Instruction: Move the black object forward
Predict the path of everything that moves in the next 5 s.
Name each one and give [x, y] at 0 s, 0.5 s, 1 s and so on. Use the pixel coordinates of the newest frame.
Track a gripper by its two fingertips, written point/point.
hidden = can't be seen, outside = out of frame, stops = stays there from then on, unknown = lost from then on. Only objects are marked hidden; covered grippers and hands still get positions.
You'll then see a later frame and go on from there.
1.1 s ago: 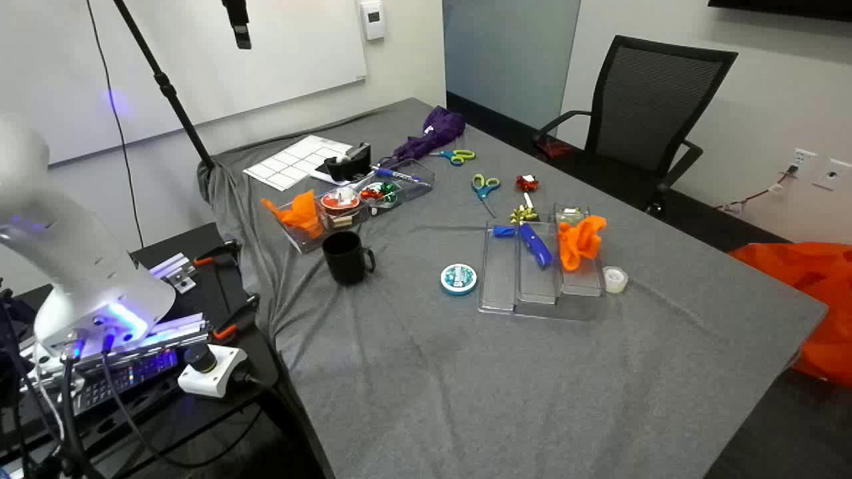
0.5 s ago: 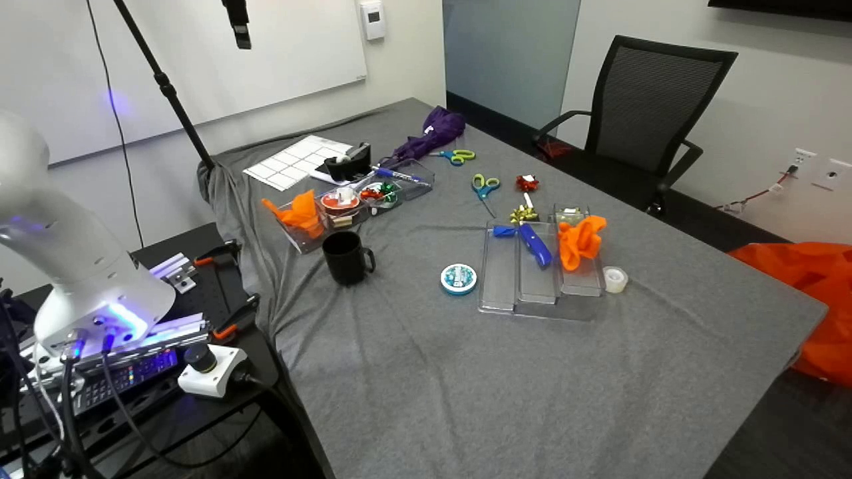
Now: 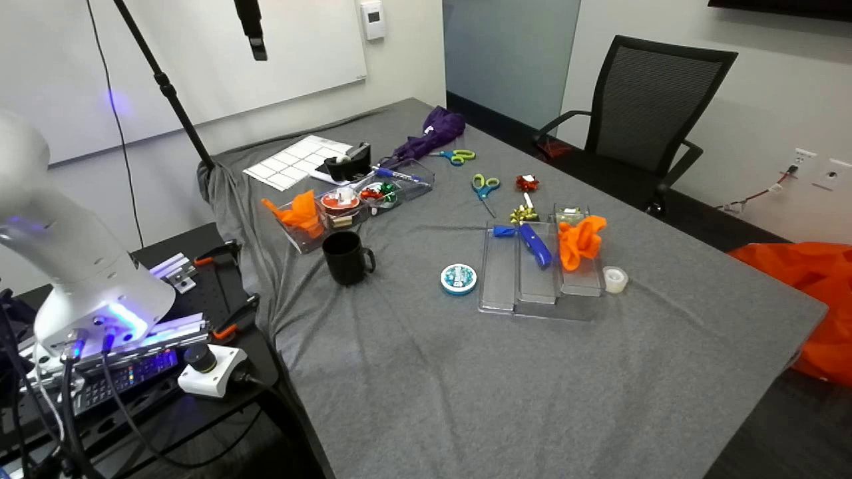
black mug: [347, 258] [347, 258] [347, 258] [347, 258] [347, 258] [347, 258] [347, 258] [347, 258] [347, 258] [349, 257] [356, 232]
gripper: [263, 56]/[259, 38] [302, 126]/[312, 108] [326, 158]/[338, 136] [331, 162]/[341, 140] [343, 206]/[353, 181] [362, 243]/[371, 219] [368, 262]/[376, 238] [368, 271]/[375, 247] [369, 278]/[373, 256] [372, 275]/[374, 265] [377, 265]/[377, 260]

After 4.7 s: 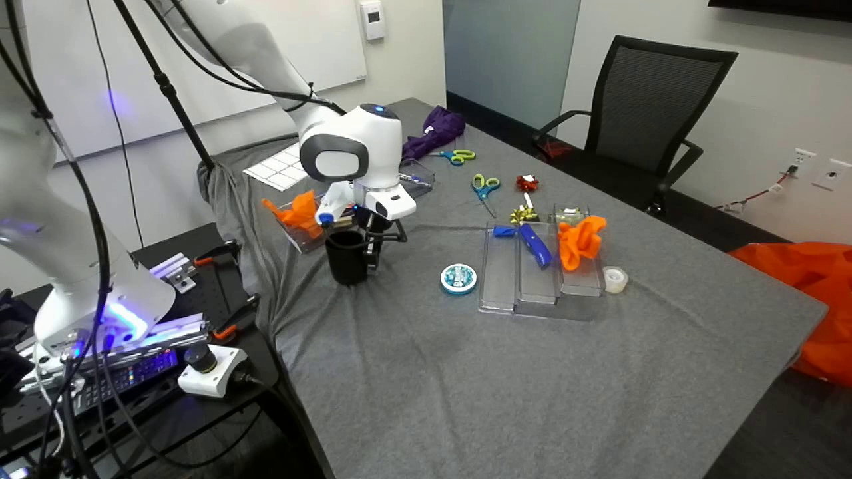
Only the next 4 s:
black mug: [350, 257] [361, 210] [383, 160] [426, 141] [450, 156] [457, 171] [460, 181] stops
gripper: [373, 273]/[374, 268] [382, 240]/[382, 234] [405, 181]/[407, 176] [443, 163]/[447, 159] [460, 178]/[465, 175] [467, 196]/[473, 193] [466, 190]/[481, 184] [464, 181]/[489, 168] unknown

